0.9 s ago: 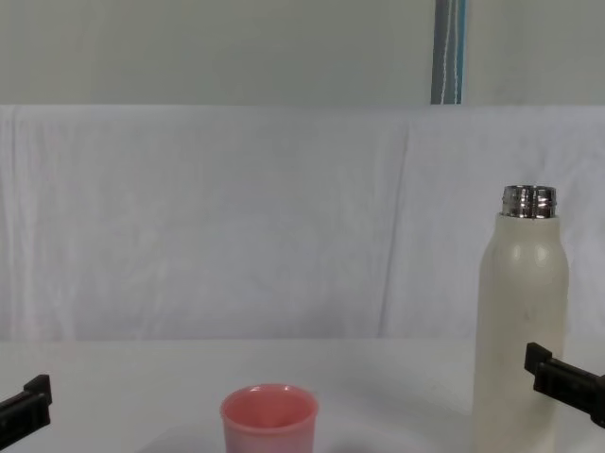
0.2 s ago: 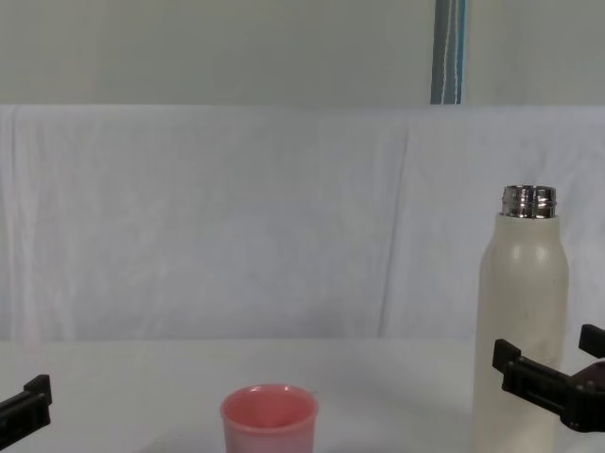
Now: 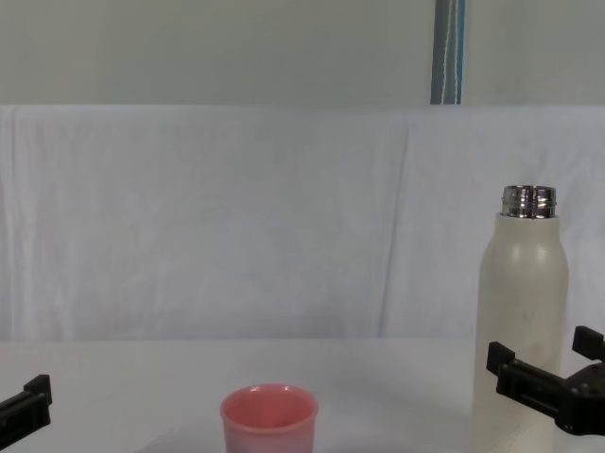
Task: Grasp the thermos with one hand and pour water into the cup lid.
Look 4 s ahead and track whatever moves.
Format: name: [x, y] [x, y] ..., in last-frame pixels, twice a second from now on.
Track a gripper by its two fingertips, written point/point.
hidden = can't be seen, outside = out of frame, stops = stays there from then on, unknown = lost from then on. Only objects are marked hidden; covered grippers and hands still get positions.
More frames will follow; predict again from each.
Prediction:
robot's right gripper: [490, 343]/[572, 332] [483, 357]/[564, 343] stops

